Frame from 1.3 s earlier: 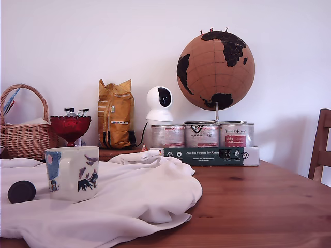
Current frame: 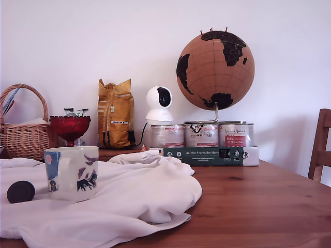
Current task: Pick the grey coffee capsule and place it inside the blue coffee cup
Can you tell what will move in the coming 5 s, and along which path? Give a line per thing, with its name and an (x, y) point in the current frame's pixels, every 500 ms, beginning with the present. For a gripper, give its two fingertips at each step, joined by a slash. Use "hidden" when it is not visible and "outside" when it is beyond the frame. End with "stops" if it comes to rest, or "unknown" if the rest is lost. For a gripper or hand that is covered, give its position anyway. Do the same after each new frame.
grey coffee capsule: (21, 192) (20, 192) (20, 192) (20, 192) (22, 193) (25, 176) (31, 152) (52, 125) (71, 122) hidden hidden
black robot gripper: outside (7, 141)/(29, 127) (4, 183)/(38, 165) (6, 200)/(39, 185) (14, 200)/(40, 191) (19, 182)/(42, 177) (27, 159)/(48, 155) (49, 130)/(68, 128) (68, 127)/(86, 124) (63, 116)/(75, 113) (38, 56)/(43, 54)

